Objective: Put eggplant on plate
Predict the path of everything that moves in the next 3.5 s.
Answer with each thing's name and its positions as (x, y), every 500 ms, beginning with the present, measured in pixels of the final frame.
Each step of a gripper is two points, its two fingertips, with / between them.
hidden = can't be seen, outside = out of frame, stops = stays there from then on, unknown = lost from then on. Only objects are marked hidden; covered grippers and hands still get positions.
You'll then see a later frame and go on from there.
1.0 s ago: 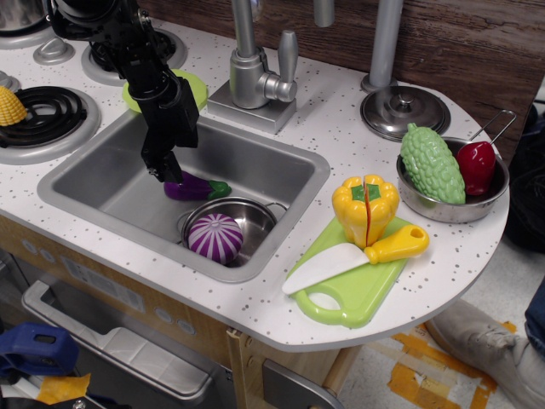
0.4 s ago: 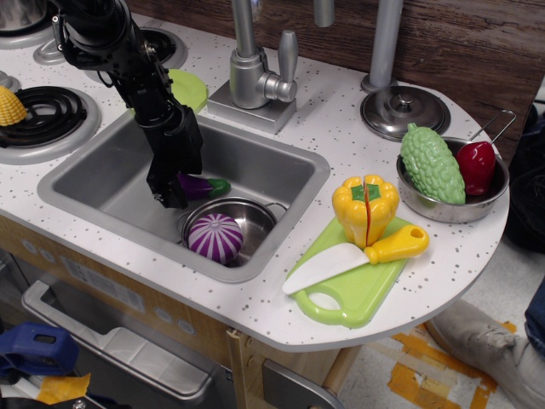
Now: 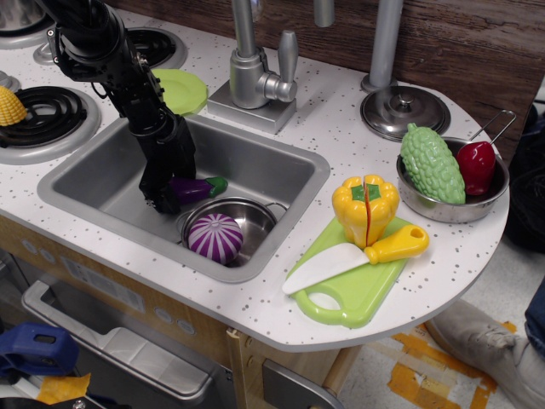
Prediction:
purple toy eggplant: (192, 189) (191, 189) (190, 193) (174, 171) (150, 136) (152, 106) (157, 89) (147, 84)
black robot gripper: (169, 212)/(184, 182) (167, 206)/(181, 180) (168, 207)/(179, 183) (150, 183)/(160, 160) (124, 149)/(136, 125) (128, 118)/(141, 95) (132, 100)/(146, 77) (126, 100)/(145, 68)

